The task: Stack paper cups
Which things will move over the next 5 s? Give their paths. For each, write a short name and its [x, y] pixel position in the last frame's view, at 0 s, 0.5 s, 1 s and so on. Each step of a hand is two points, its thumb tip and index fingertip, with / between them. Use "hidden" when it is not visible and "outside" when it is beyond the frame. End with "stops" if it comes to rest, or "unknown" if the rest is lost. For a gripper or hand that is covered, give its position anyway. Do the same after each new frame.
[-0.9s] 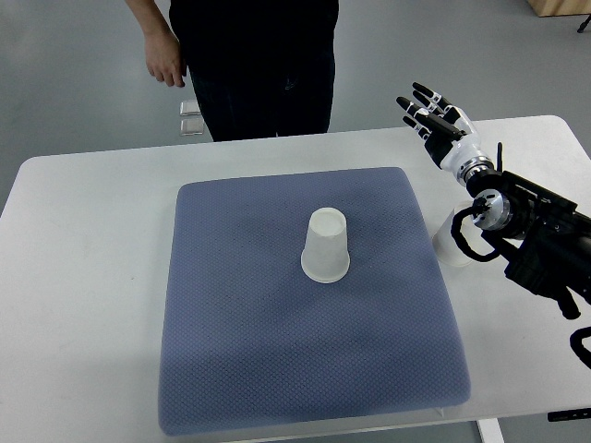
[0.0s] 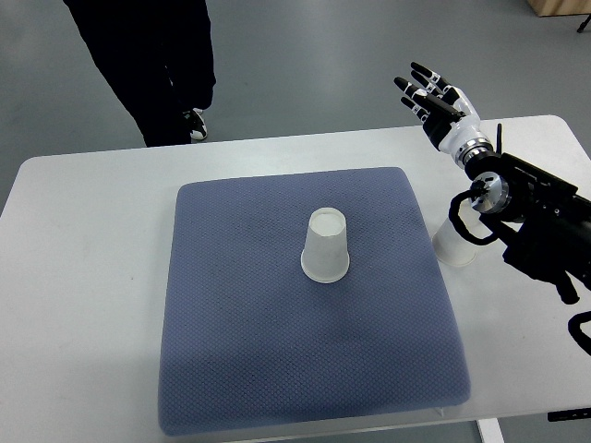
white paper cup: [460, 234] [460, 234] [460, 234] [460, 234] [460, 234] [460, 234] [459, 231] [458, 225] [440, 164] [364, 162] [332, 192]
black and white robot hand: [416, 96]/[412, 64] [426, 94]/[424, 55] [445, 132]/[432, 88] [477, 234]/[433, 184] [468, 243]/[425, 194] [470, 245]/[430, 197] [465, 245]/[430, 198] [461, 236]/[440, 204] [443, 175]/[421, 141] [373, 172]/[342, 135] [340, 201]/[308, 166]

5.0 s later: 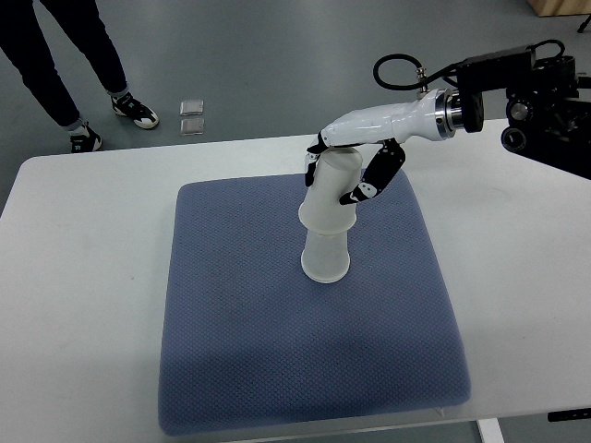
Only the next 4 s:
white paper cup: [331, 192] [335, 199] [336, 212] [333, 216] [328, 236] [327, 241] stops
black and white robot hand: [340, 201]/[308, 166] [344, 209]/[312, 175] [344, 221]/[314, 186] [354, 226]/[306, 184] [352, 202]/[296, 157] [374, 140]/[335, 101] [403, 70]/[385, 39] [424, 38]/[419, 11] [432, 67]/[428, 37]

